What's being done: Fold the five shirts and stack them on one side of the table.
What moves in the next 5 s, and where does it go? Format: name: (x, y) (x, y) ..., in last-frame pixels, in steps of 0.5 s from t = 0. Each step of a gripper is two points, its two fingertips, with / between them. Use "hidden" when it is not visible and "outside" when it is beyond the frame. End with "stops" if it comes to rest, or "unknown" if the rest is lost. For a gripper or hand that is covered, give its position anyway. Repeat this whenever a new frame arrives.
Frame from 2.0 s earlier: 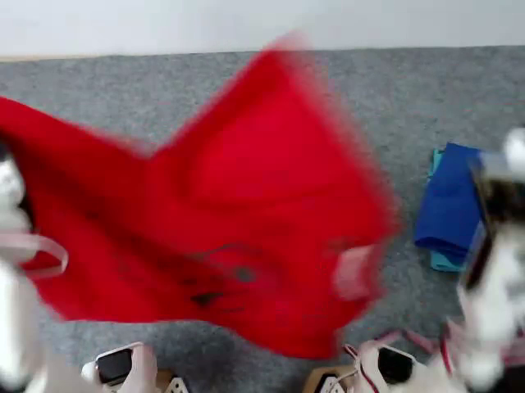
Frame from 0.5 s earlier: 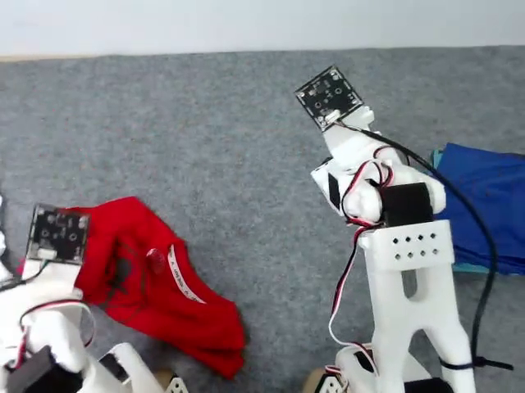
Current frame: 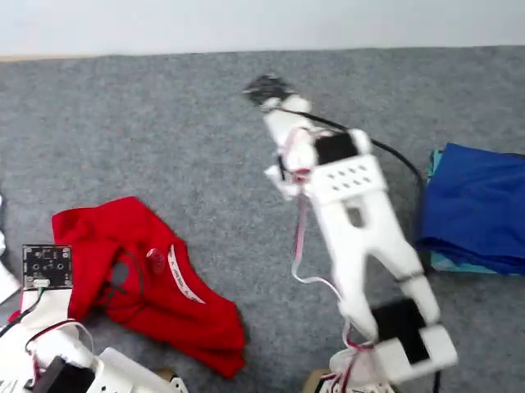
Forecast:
red T-shirt: (131, 287) (131, 286) (131, 285) (131, 285) (131, 285) (157, 273) (170, 274) (176, 278) (176, 278) (177, 277) (180, 274)
left gripper: (20, 316)/(26, 314) (24, 312)/(31, 311) (28, 309)/(34, 308) (28, 309)/(34, 308) (28, 309)/(34, 308) (19, 296)/(28, 297) (30, 278)/(40, 280) (44, 264)/(53, 265) stops
right gripper: (275, 170)/(299, 157) (196, 184)/(215, 168) (127, 208)/(140, 188) (114, 239)/(121, 220) (122, 248)/(126, 239) (186, 210)/(190, 204) (230, 229)/(235, 224) (253, 257)/(262, 251) (228, 242)/(247, 228) (233, 225)/(246, 217) (241, 205)/(248, 201)

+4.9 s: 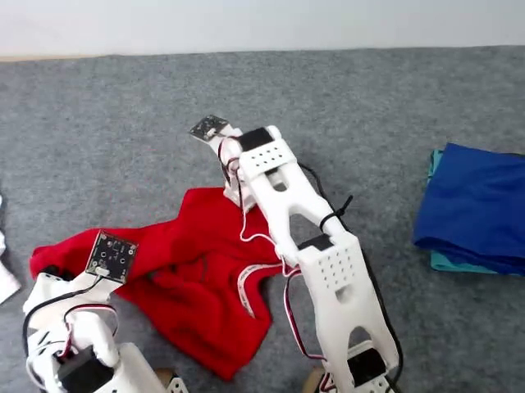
red T-shirt: (178, 276) (186, 267) (185, 269) (184, 272) (184, 272) (184, 272) (184, 272) (183, 271) (180, 264) (183, 255) (212, 236)
left gripper: (45, 267)/(54, 267) (46, 267)/(54, 267) (46, 267)/(54, 267) (46, 267)/(54, 267) (46, 267)/(54, 267) (46, 267)/(54, 267) (46, 267)/(55, 267) (44, 266)/(54, 266) (28, 248)/(41, 249) (18, 226)/(34, 227) (36, 186)/(50, 187)
right gripper: (237, 212)/(244, 208) (256, 178)/(263, 174) (246, 192)/(254, 188) (241, 222)/(254, 217) (235, 206)/(253, 199) (234, 193)/(254, 184) (243, 201)/(260, 193) (246, 201)/(253, 197) (254, 184)/(262, 180) (273, 164)/(281, 161) (331, 135)/(343, 134)

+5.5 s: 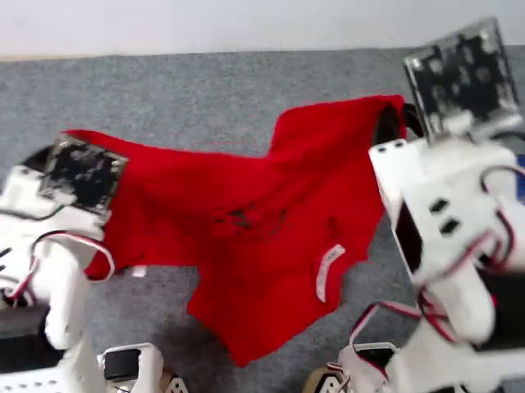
red T-shirt: (240, 217) (277, 194) (306, 173) (295, 178) (279, 226) (272, 256) (296, 232) (292, 205) (281, 199) (276, 192) (277, 187)
left gripper: (54, 146)/(66, 147) (76, 139)/(88, 138) (86, 134)/(99, 131) (38, 123)/(60, 118) (2, 135)/(10, 136) (5, 174)/(16, 164) (49, 161)/(66, 159) (110, 135)/(123, 136) (113, 116)/(127, 119) (121, 98)/(133, 103) (126, 99)/(136, 104)
right gripper: (390, 106)/(405, 106) (451, 66)/(472, 66) (497, 28)/(518, 29) outside outside outside outside (455, 68)/(471, 70) (430, 73)/(445, 72) (416, 69)/(430, 66) (409, 45)/(423, 41)

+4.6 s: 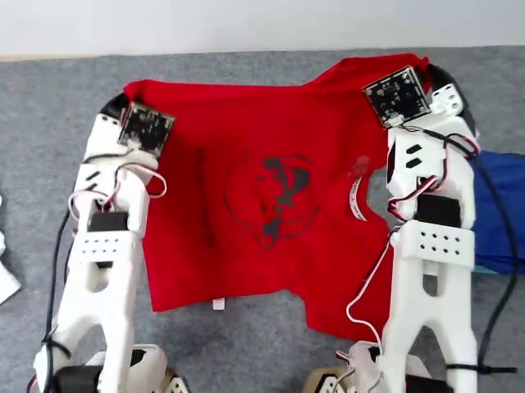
red T-shirt: (275, 190) (278, 186) (280, 187) (282, 212) (289, 239) (291, 253) (292, 258) stops
left gripper: (124, 94)/(135, 100) (126, 100)/(136, 105) (131, 112)/(140, 117) (142, 163)/(150, 167) (145, 228)/(152, 227) (146, 261)/(153, 256) (151, 281)/(159, 276) (152, 283)/(162, 278) (142, 252)/(156, 244) (143, 238)/(157, 231) (151, 235)/(162, 230)
right gripper: (414, 68)/(428, 65) (408, 39)/(421, 35) (399, 27)/(412, 21) (387, 84)/(397, 78) (389, 162)/(398, 157) (391, 226)/(400, 221) (396, 261)/(405, 256) (401, 274)/(413, 267) (402, 270)/(423, 258) (403, 271)/(428, 257) (405, 274)/(431, 263)

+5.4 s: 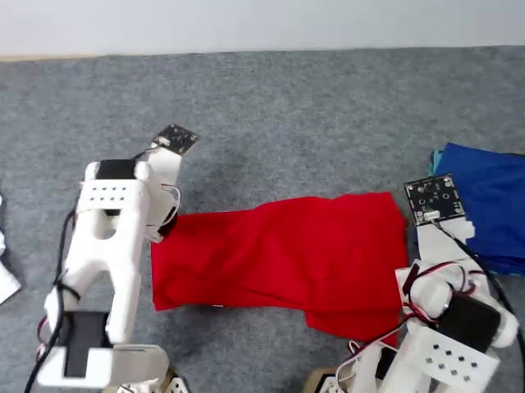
left gripper: (157, 233)/(167, 230) (160, 219)/(167, 215) (162, 205)/(168, 201) (151, 203)/(158, 200) (142, 203)/(152, 199) (145, 218)/(154, 215) stops
right gripper: (407, 277)/(433, 267) (404, 281)/(431, 271) (402, 285)/(428, 275) (402, 287)/(428, 277) (391, 288)/(416, 282) (376, 277)/(400, 276) (370, 270)/(395, 271) (369, 272)/(391, 274) (371, 269)/(393, 271) (375, 264)/(396, 266) (371, 272)/(389, 274)

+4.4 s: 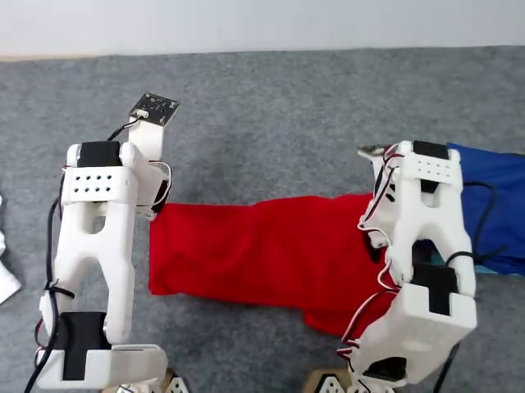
left gripper: (146, 218)/(155, 214) (146, 218)/(155, 214) (146, 219)/(155, 216) (150, 222)/(160, 219) (154, 224)/(166, 221) (157, 226)/(169, 223) (157, 226)/(169, 223) (157, 226)/(169, 223) (161, 241)/(176, 238) (156, 264)/(174, 263) (159, 265)/(171, 265)
right gripper: (376, 262)/(397, 264) (372, 270)/(392, 273) (365, 279)/(375, 281) (367, 275)/(376, 277) (368, 272)/(377, 273) (370, 270)/(378, 271) (369, 259)/(378, 259) (366, 228)/(375, 228) (366, 228)/(375, 228) (363, 235)/(372, 235) (363, 237)/(372, 237)

